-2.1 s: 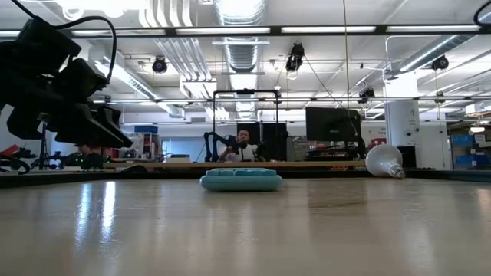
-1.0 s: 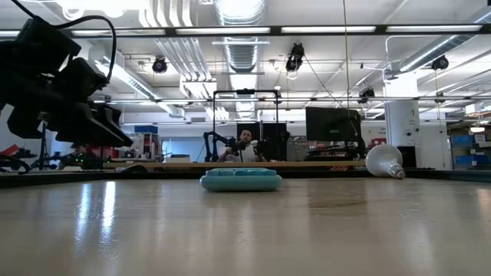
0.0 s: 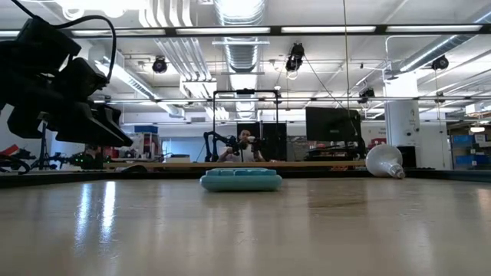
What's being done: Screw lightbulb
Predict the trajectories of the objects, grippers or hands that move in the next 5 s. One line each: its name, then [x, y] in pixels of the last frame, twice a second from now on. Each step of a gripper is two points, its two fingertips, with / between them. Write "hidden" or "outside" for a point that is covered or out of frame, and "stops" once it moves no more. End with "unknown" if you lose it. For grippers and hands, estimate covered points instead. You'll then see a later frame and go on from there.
red desk lamp: hidden hidden hidden hidden hidden [368, 115] [327, 104] [348, 106] [349, 106] [334, 102] [315, 92]
right gripper: outside outside outside outside outside outside outside [307, 15]/[310, 18] [278, 47]/[280, 51] [256, 70]/[258, 76] [244, 107]/[245, 114]

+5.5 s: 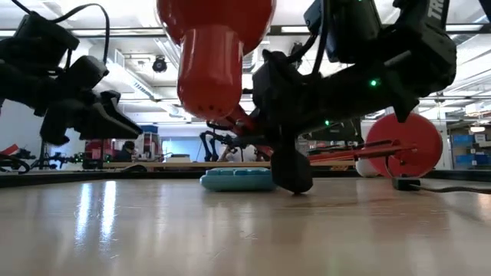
red desk lamp: [280, 90] [280, 90] [278, 91] [275, 93] [271, 96] [266, 100] [262, 105] [261, 116] [267, 125] [262, 129] [257, 134]
white light bulb: [374, 162] [374, 162] [377, 162] [382, 162] [386, 162] [388, 162] [387, 162] [382, 162] [379, 162] hidden hidden
left gripper: [143, 131]/[137, 137] [146, 77]/[149, 92] [141, 70]/[149, 87] [149, 77]/[157, 92] outside outside [160, 43]/[150, 54] [143, 71]/[134, 80] [144, 85]/[137, 92] [143, 90]/[135, 96] [142, 94]/[134, 99]
right gripper: [232, 136]/[231, 144] [237, 135]/[235, 144] [236, 137]/[233, 147] [237, 142]/[238, 156] [240, 148]/[245, 165] [240, 150]/[245, 169] [240, 142]/[248, 162] [255, 112]/[267, 130] [273, 104]/[281, 114] [273, 97]/[279, 104] [272, 90]/[278, 95]

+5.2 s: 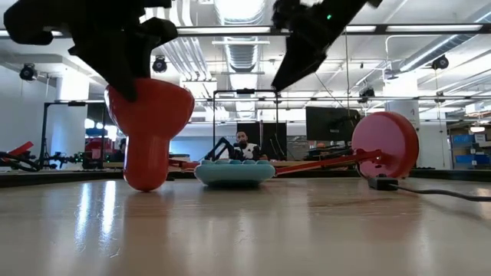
red desk lamp: [255, 136] [255, 136] [255, 136] [257, 137] [259, 139] [262, 139] [262, 138] [265, 139] [270, 138] [274, 136] [275, 135]
teal keyboard: [235, 173] [235, 173] [235, 173] [235, 175] [234, 179] [234, 179] [234, 178] [234, 177] [236, 177] [243, 177] [252, 177]
left gripper: [141, 96]/[133, 101] [143, 95]/[136, 100] [147, 93]/[141, 98] [154, 94]/[148, 99] [157, 98]/[151, 103] [160, 98]/[155, 103] [164, 97]/[159, 102] [168, 101]/[162, 107] [179, 118]/[174, 125] [199, 120]/[195, 128] [222, 97]/[216, 107]
right gripper: [272, 87]/[277, 90] [247, 141]/[252, 143] [232, 159]/[237, 162] [232, 164]/[238, 166] [238, 160]/[243, 162] [258, 150]/[263, 151] [283, 168]/[289, 168] [297, 178]/[303, 179] stops

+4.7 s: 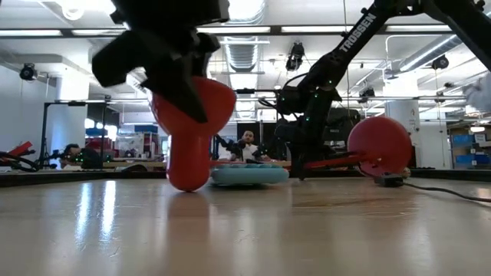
red desk lamp: [274, 136] [276, 135] [267, 134] [253, 133] [253, 133] [254, 132] [255, 131] [253, 132] [253, 131] stops
teal keyboard: [248, 176] [254, 177] [248, 175] [236, 173] [234, 173] [234, 176] [234, 177] [234, 172] [234, 176] [236, 181] [240, 180]
left gripper: [209, 115]/[205, 123] [229, 88]/[222, 100] [197, 55]/[189, 61] [160, 50]/[156, 54] [137, 74]/[133, 79] [137, 97]/[132, 102] [135, 96]/[130, 101] [121, 96]/[117, 101] [128, 107]/[122, 112] [141, 108]/[133, 113] [135, 108]/[123, 112]
right gripper: [297, 179]/[302, 179] [297, 179]/[302, 179] [288, 170]/[295, 169] [273, 135]/[284, 139] [300, 105]/[308, 109] [363, 107]/[371, 105] [404, 94]/[419, 90] [389, 105]/[402, 104] [348, 136]/[358, 134] [334, 129]/[348, 128] [372, 101]/[380, 99]

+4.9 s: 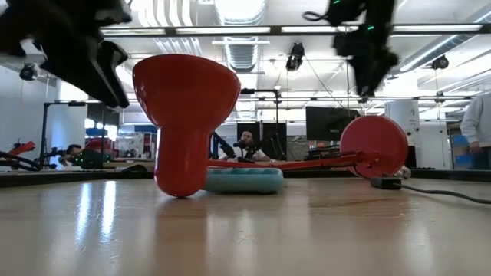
red desk lamp: [253, 127] [250, 129] [232, 112] [211, 112] [188, 118] [183, 120] [183, 120] [204, 111] [221, 105] [225, 103] [226, 103]
teal keyboard: [239, 181] [240, 174] [251, 182] [259, 184] [257, 184] [257, 184] [257, 184] [261, 184] [266, 185] [271, 185] [272, 185]
white light bulb: [385, 162] [385, 162] [385, 162] [385, 162] [385, 162] [385, 162] [385, 162] [382, 161] [378, 161] [376, 161] [365, 124]
left gripper: [129, 103]/[116, 107] [159, 127]/[150, 133] [157, 95]/[149, 101] [134, 73]/[124, 79] [115, 77]/[106, 83] [136, 44]/[127, 49] [110, 90]/[101, 97] [130, 97]/[121, 103] [140, 94]/[133, 99] [125, 100]/[121, 105] [124, 72]/[120, 78]
right gripper: [361, 97]/[367, 96] [418, 120]/[430, 113] [361, 132]/[373, 131] [318, 129]/[338, 130] [344, 120]/[362, 123] [352, 108]/[374, 111] [372, 139]/[392, 139] [380, 163]/[399, 160] [378, 172]/[396, 167] [376, 174]/[393, 168] [364, 135]/[382, 130]

